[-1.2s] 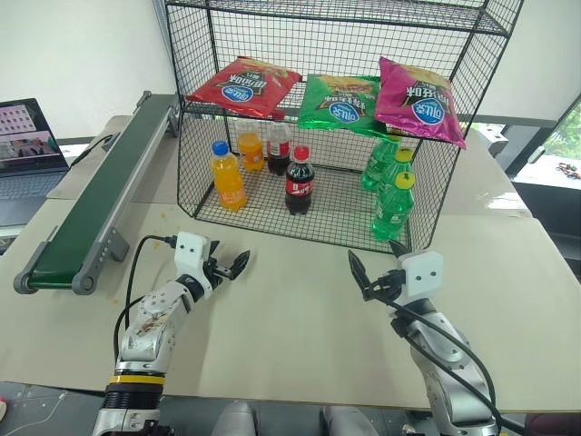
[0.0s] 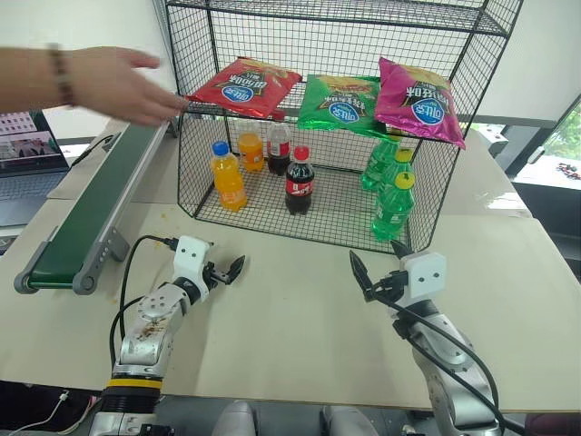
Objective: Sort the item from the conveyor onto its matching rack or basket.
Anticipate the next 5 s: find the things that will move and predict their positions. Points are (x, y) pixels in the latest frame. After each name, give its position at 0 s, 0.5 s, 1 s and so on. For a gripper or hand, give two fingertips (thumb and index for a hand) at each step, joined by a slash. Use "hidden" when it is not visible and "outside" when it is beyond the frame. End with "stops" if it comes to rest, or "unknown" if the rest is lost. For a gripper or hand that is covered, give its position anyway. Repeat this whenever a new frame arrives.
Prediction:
red chip bag: (246, 86) (110, 62) (108, 88) (134, 124) (114, 148) (100, 173) (78, 208) (56, 249) (78, 239) (158, 145) (239, 51)
left gripper: (213, 243)/(245, 255) (214, 242)/(245, 254) (210, 240)/(241, 253) (187, 239)/(218, 248) (90, 256)/(115, 252) (2, 298)/(18, 316) (9, 282)/(29, 311) (12, 276)/(24, 300) (49, 236)/(54, 248) (138, 133)/(140, 144) (228, 30)/(226, 39)
right gripper: (350, 250)/(391, 240) (347, 248)/(389, 238) (345, 246)/(386, 235) (334, 245)/(373, 228) (291, 248)/(314, 210) (245, 263)/(251, 207) (241, 259)/(245, 200) (242, 256)/(247, 197) (248, 238)/(259, 183) (261, 198)/(288, 151) (274, 158)/(316, 118)
human hand: (160, 62)/(189, 104) (60, 40)/(96, 65) (66, 78)/(88, 94) (111, 124)/(114, 135) outside outside outside outside outside outside outside

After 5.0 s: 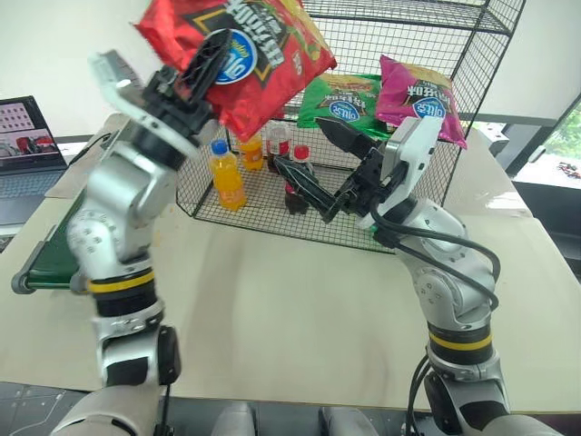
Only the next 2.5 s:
red chip bag: (239, 51) (249, 74) (243, 75) (240, 80) (237, 87) (237, 87)
left gripper: (228, 30)/(226, 39) (246, 59)/(245, 65) (237, 67)/(239, 72) (222, 69)/(229, 87) (204, 69)/(216, 105) (198, 183)/(228, 193)
right gripper: (274, 158)/(316, 118) (292, 148)/(339, 110) (298, 124)/(350, 87) (297, 123)/(349, 88) (294, 128)/(346, 95) (308, 198)/(350, 173)

